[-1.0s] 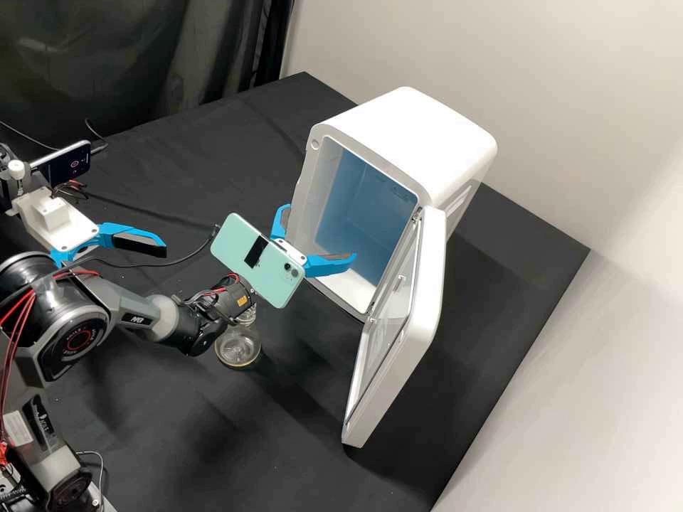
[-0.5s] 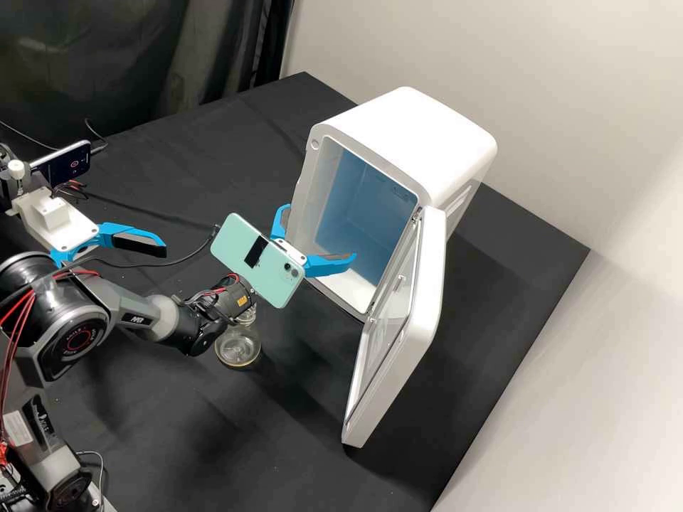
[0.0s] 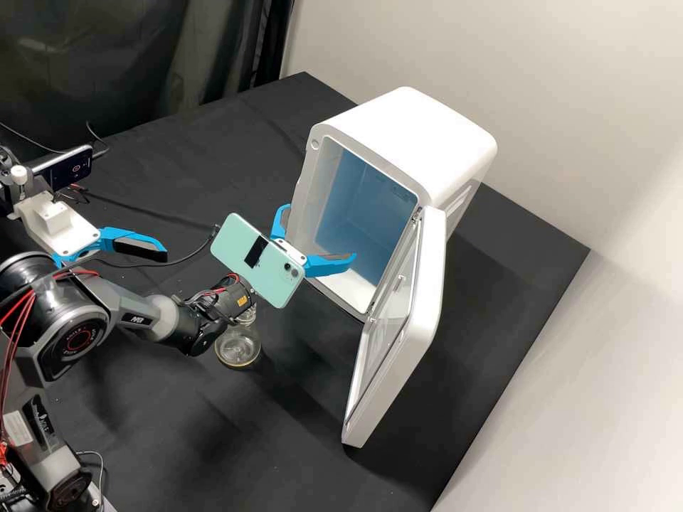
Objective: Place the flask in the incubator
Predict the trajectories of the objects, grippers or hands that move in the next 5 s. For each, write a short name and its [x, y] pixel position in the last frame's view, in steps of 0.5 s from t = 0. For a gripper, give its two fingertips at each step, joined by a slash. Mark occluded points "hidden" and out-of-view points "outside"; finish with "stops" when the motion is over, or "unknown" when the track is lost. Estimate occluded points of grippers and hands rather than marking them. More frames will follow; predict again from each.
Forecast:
robot's left gripper: [68, 305]/[159, 249] [71, 308]/[162, 253] [65, 305]/[162, 247] [61, 309]/[158, 251] [65, 306]/[158, 248] [84, 303]/[166, 247] [106, 292]/[179, 236] [111, 301]/[181, 245] [127, 321]/[197, 270] [156, 292]/[211, 242] [153, 294]/[209, 244]

